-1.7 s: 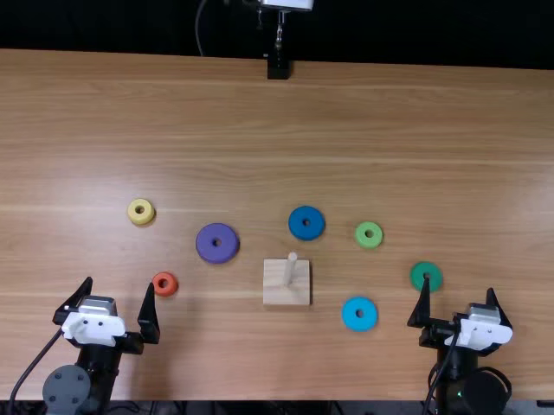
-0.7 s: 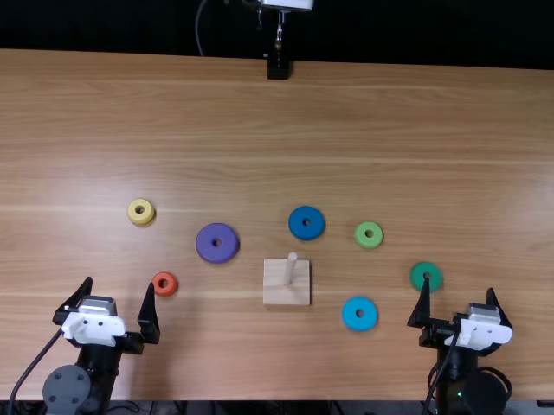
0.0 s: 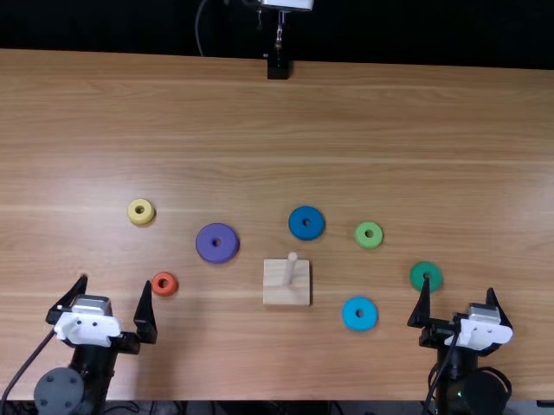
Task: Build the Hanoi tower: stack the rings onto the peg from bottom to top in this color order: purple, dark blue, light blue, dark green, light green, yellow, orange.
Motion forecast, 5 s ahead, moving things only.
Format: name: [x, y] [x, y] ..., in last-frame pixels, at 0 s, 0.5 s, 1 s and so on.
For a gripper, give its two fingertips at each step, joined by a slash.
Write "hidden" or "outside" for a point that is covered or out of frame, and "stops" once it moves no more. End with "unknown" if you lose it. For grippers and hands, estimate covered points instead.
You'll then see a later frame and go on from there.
robot's left gripper: [89, 275]/[149, 281] [88, 235]/[153, 243] [139, 214]/[195, 230] [189, 222]/[236, 245] [196, 218]/[241, 240] [190, 235]/[235, 257] [194, 231]/[238, 252] [196, 231]/[239, 252] stops

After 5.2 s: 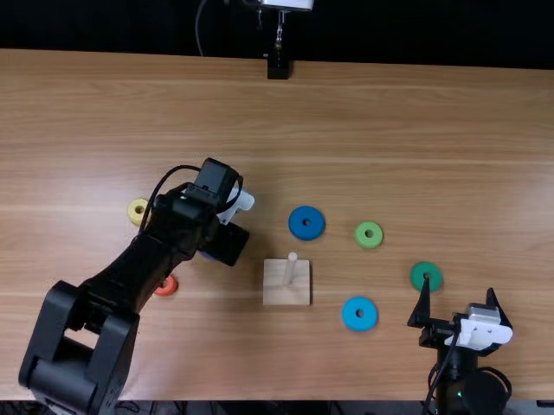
purple ring: [216, 240] [215, 240] [252, 252] [274, 251] [283, 255] [289, 258] [287, 270] [287, 278] stops
robot's left gripper: [198, 230]/[236, 248] [194, 227]/[236, 249] [232, 237]/[277, 261] [256, 234]/[302, 260] [265, 240]/[309, 266] [272, 242]/[315, 269] [273, 243]/[318, 268] [269, 240]/[319, 265] [239, 164]/[297, 181] [141, 181]/[201, 188] [98, 261]/[155, 262]

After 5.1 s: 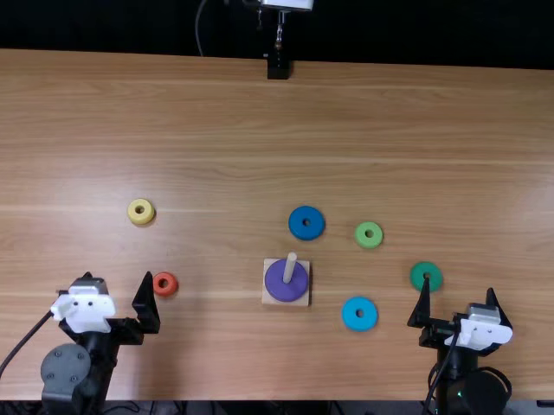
robot's right gripper: [429, 278]/[489, 286] [428, 278]/[489, 286] [428, 278]/[489, 286] [428, 278]/[489, 286] [429, 278]/[489, 286] [429, 278]/[489, 286] [458, 267]/[530, 277] [399, 214]/[468, 205] [344, 177]/[404, 160] [301, 198]/[351, 179] [288, 201]/[335, 186]

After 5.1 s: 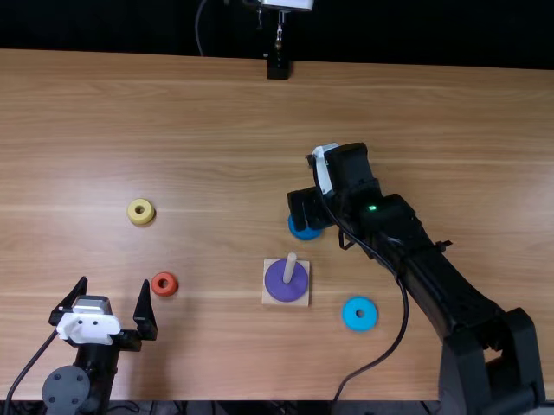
dark blue ring: [306, 223] hidden hidden hidden hidden hidden hidden hidden [318, 221] hidden hidden
robot's right gripper: [287, 202]/[334, 188] [276, 224]/[321, 207] [274, 223]/[319, 207] [276, 226]/[320, 210] [278, 226]/[322, 210] [278, 227]/[322, 211] [282, 226]/[319, 213] [284, 225]/[316, 214] [293, 228]/[326, 216] [301, 215]/[338, 200] [306, 216]/[345, 200]

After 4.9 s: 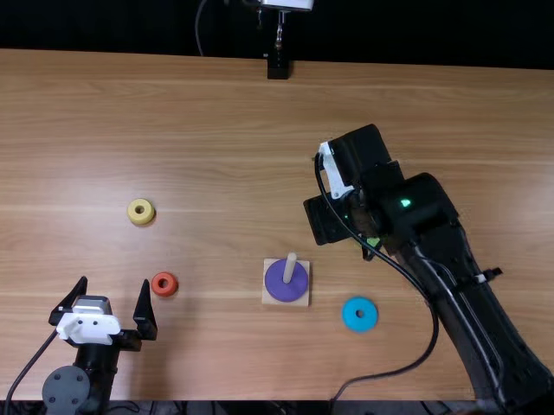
dark blue ring: hidden [312, 225] [300, 238] [297, 244] [294, 250] hidden hidden hidden hidden hidden hidden
robot's right gripper: [308, 217]/[347, 201] [284, 236]/[322, 215] [277, 250]/[314, 227] [274, 257]/[311, 233] [271, 261]/[307, 236] [269, 263]/[305, 238] [271, 268]/[307, 244] stops

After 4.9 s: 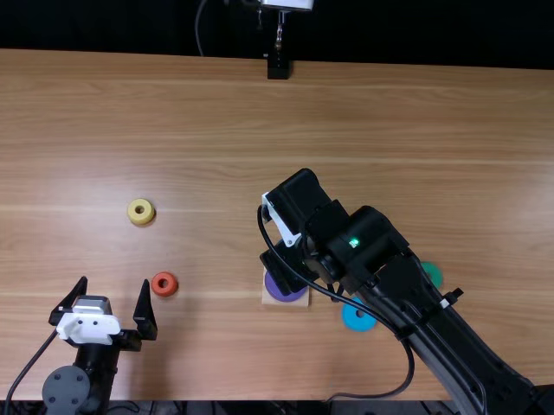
robot's right gripper: [271, 268]/[306, 244] [270, 267]/[305, 242] [263, 267]/[307, 236] [259, 265]/[307, 232] [290, 206]/[345, 183] [326, 235]/[380, 219] [333, 283]/[383, 268] [334, 288]/[383, 273] [335, 306]/[383, 291] [336, 314]/[383, 300] [331, 321]/[377, 304]

